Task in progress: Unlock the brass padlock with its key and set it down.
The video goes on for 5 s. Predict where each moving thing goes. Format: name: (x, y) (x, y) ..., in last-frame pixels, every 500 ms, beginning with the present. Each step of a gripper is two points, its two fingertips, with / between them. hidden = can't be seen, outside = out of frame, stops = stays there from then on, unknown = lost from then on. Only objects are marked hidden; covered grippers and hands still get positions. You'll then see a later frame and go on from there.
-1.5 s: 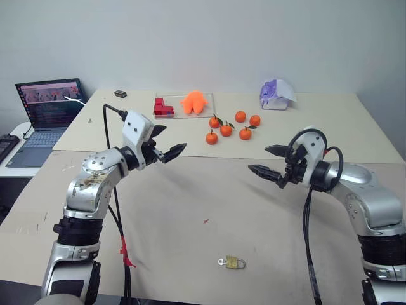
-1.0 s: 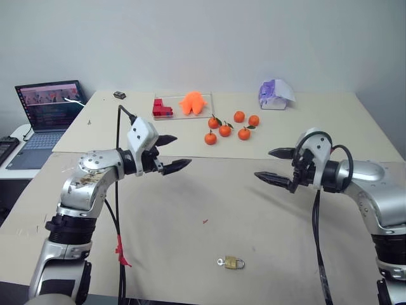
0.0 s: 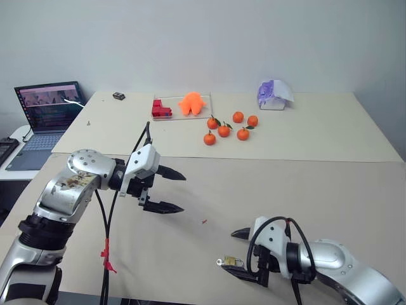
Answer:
brass padlock: (233, 262) (234, 250) (236, 238) (244, 209) (233, 180) (237, 168) (236, 169) (238, 169) (239, 170) (239, 167) (241, 166)
small silver key: (221, 262) (223, 249) (224, 237) (233, 207) (221, 179) (225, 168) (223, 168) (225, 169) (225, 169) (226, 167) (228, 165)
left gripper: (187, 179)/(184, 210) (184, 176)/(183, 206) (182, 173)/(182, 202) (182, 172)/(185, 198) (213, 168)/(223, 181) (218, 168)/(227, 182) (223, 166)/(230, 177) (226, 167)/(229, 174) (226, 168)/(226, 170) stops
right gripper: (231, 234)/(221, 266) (232, 230)/(224, 254) (232, 226)/(227, 242) (241, 203)/(238, 213) (228, 173)/(227, 185) (233, 162)/(232, 175) (231, 161)/(230, 176) (233, 162)/(232, 176) (234, 162)/(232, 176) (235, 160)/(233, 174) (236, 159)/(234, 173)

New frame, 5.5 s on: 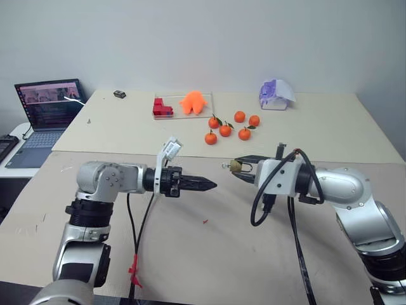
left gripper: (215, 186)/(217, 185) (221, 173)/(223, 172) (233, 171)/(235, 170) (237, 172)/(239, 172) (237, 172)/(239, 172) (234, 169)/(236, 169) (232, 168)/(235, 168) (234, 167)/(237, 167) stops
right gripper: (234, 159)/(232, 173) (235, 159)/(233, 173) (235, 162)/(232, 176) (233, 163)/(232, 177) (234, 162)/(232, 177) (246, 154)/(240, 173) (252, 157)/(247, 169) (244, 164)/(243, 166) (243, 161)/(243, 163) (249, 153)/(248, 155) (242, 162)/(241, 164)

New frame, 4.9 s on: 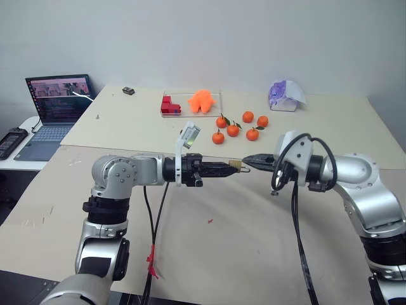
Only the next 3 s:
brass padlock: (237, 166) (237, 167) (231, 183) (225, 200) (228, 210) (224, 214) (221, 214)
small silver key: (225, 165) (224, 165) (219, 181) (214, 197) (217, 207) (213, 212) (210, 213)
left gripper: (236, 170)/(239, 170) (235, 169)/(238, 169) (229, 185)/(232, 184) (223, 200)/(226, 200) (227, 209)/(229, 208) (204, 203)/(206, 202) (176, 188)/(178, 187)
right gripper: (242, 159)/(242, 161) (240, 175)/(239, 178) (246, 169)/(243, 187) (252, 162)/(247, 196) (250, 163)/(243, 196) stops

